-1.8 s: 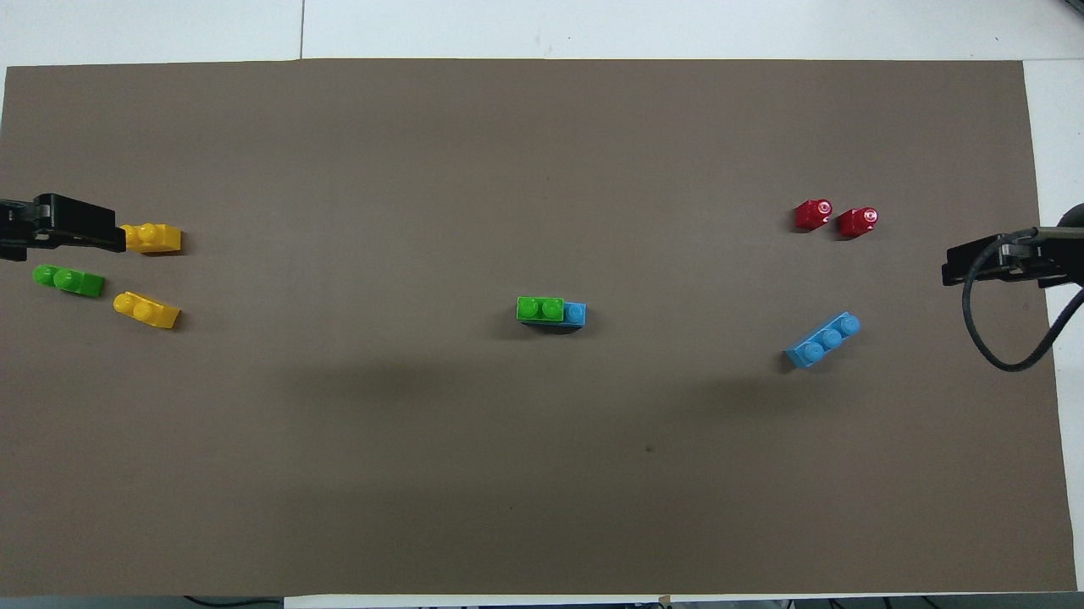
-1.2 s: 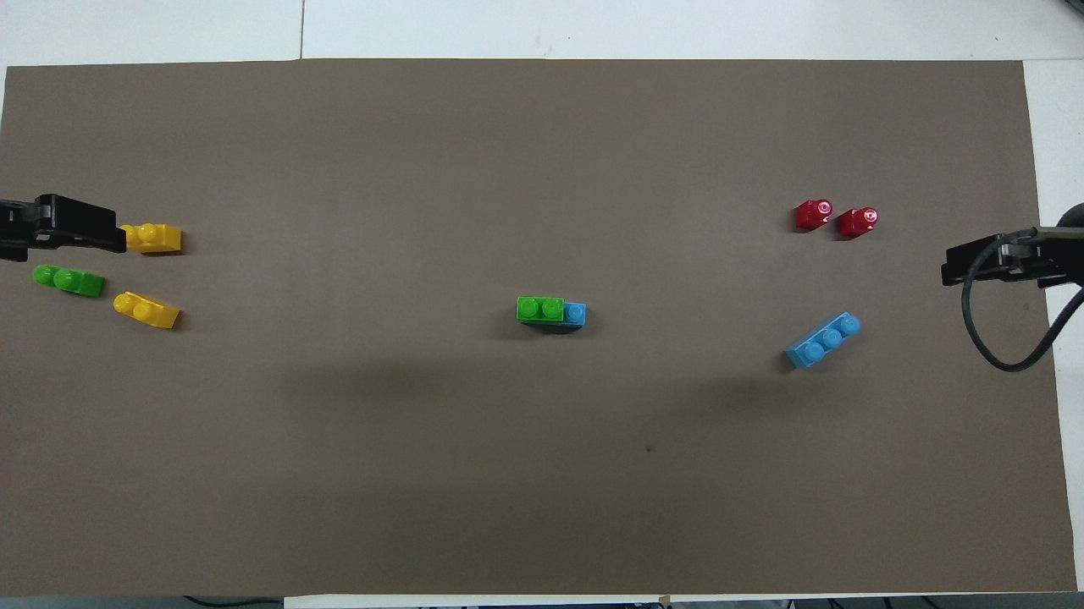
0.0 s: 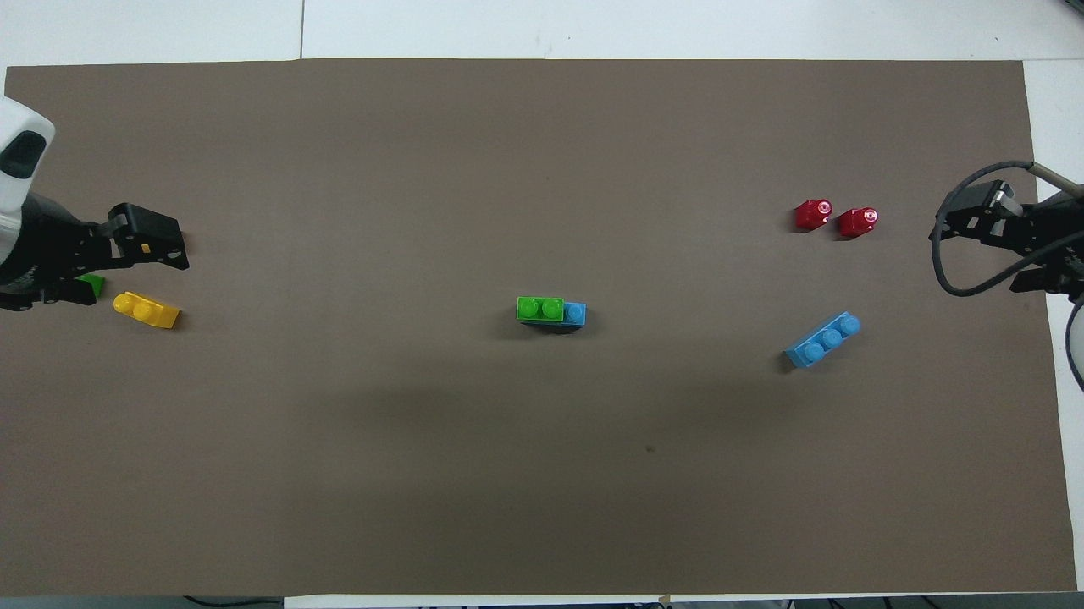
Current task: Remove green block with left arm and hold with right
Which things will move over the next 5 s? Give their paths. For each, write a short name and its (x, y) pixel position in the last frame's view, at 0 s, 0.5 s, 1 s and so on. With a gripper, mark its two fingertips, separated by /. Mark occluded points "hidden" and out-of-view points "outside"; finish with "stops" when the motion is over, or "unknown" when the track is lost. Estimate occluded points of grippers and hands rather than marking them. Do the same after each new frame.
robot's left gripper: (173, 257)/(85, 290) (239, 259)/(177, 325) (289, 271)/(254, 349) (320, 305)/(293, 381) (365, 303)/(346, 379) (418, 295)/(411, 370) (450, 276)/(449, 348) (463, 258)/(466, 328) (471, 255)/(477, 323) (488, 268)/(497, 334) (504, 264)/(514, 328)
robot's right gripper: (1017, 277)/(940, 232) (939, 316)/(911, 234) (862, 339)/(841, 255) (817, 356)/(797, 276) (781, 368)/(760, 295) (754, 364)/(737, 293) (692, 376)/(677, 307) (686, 371)/(674, 305) (662, 352)/(655, 287) (638, 344)/(634, 281) (607, 337)/(605, 276)

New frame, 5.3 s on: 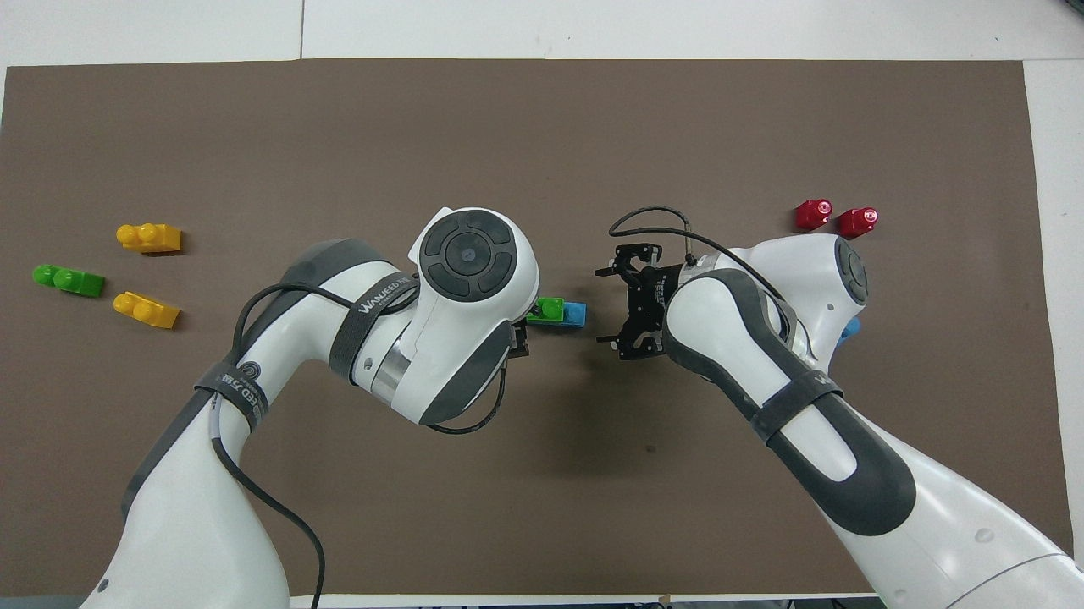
robot's left gripper: (505, 263)/(516, 327) (507, 258)/(520, 322) (514, 263)/(528, 326) (520, 269)/(534, 331) (521, 271)/(534, 332) (521, 271)/(534, 332) (522, 268)/(536, 330) (527, 272)/(542, 332) (530, 284)/(538, 317) (528, 286)/(533, 310) (519, 275)/(525, 299)
robot's right gripper: (600, 336)/(597, 276) (584, 331)/(583, 271) (565, 336)/(565, 277) (563, 334)/(563, 280) (568, 324)/(569, 281) (566, 314)/(567, 292) stops

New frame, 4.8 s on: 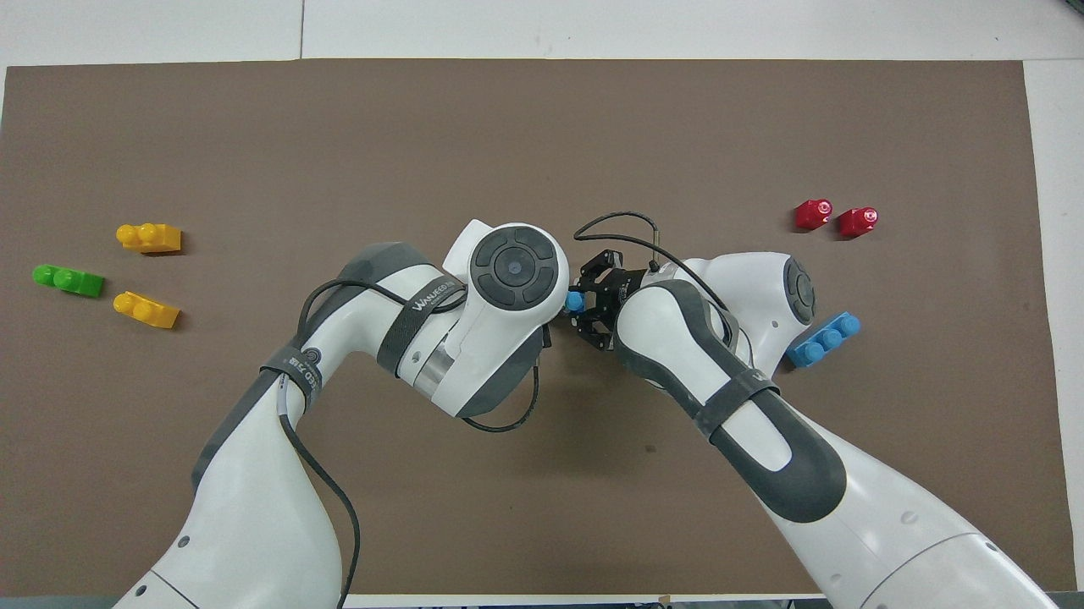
green block: hidden (512, 291) (416, 276) (316, 265) (249, 263) stops
long blue block: (554, 303) (554, 303) (574, 289) (674, 280) (751, 280) (785, 288) (776, 289) stops
robot's left gripper: (527, 281)/(532, 306) (499, 279)/(504, 304) (406, 262)/(408, 288) (295, 239)/(290, 263) (240, 247)/(232, 269) (236, 250)/(228, 271) (248, 252)/(235, 273) (252, 229)/(219, 278) (221, 187)/(176, 236) (171, 193)/(95, 219) (99, 248)/(1, 272)
robot's right gripper: (565, 311)/(567, 289) (568, 313)/(569, 291) (586, 302)/(588, 280) (689, 279)/(686, 256) (764, 291)/(759, 269) (798, 294)/(793, 272) (787, 295)/(782, 273) (785, 294)/(780, 273) (783, 295)/(777, 271) (778, 308)/(766, 257) (783, 303)/(770, 248)

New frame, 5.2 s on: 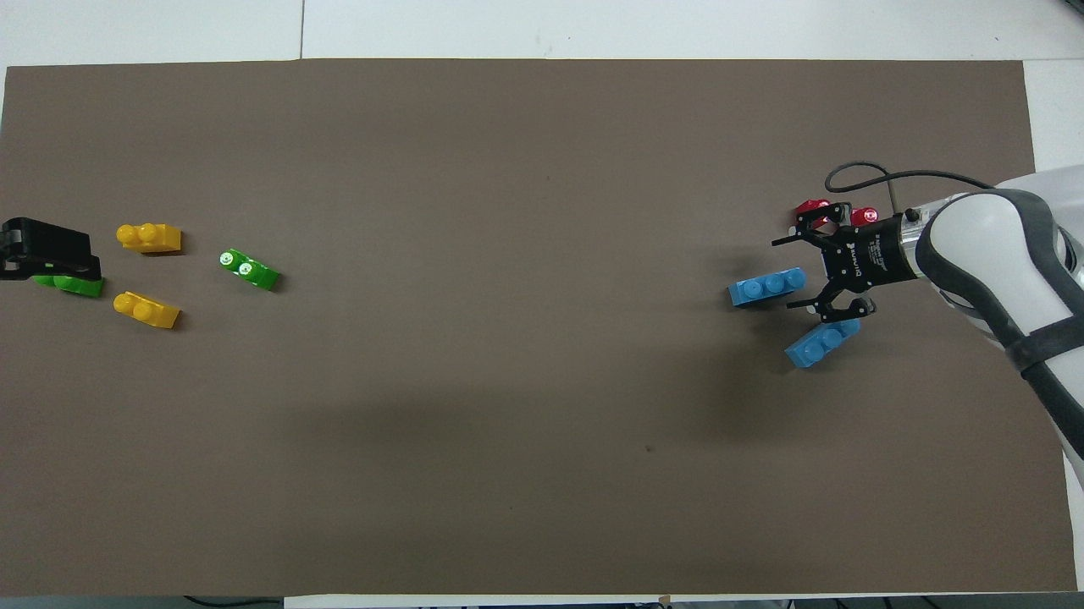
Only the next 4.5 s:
robot's left gripper: (85, 271)/outside (104, 272)/(5, 290) (108, 267)/(12, 285) (105, 263)/(8, 281) (107, 262)/(10, 279) stops
robot's right gripper: (791, 301)/(777, 245) (836, 285)/(806, 233) (863, 270)/(822, 227) (902, 250)/(848, 221) (937, 238)/(865, 225) (963, 253)/(884, 245) (1009, 280)/(920, 276) (1018, 284)/(927, 280) stops

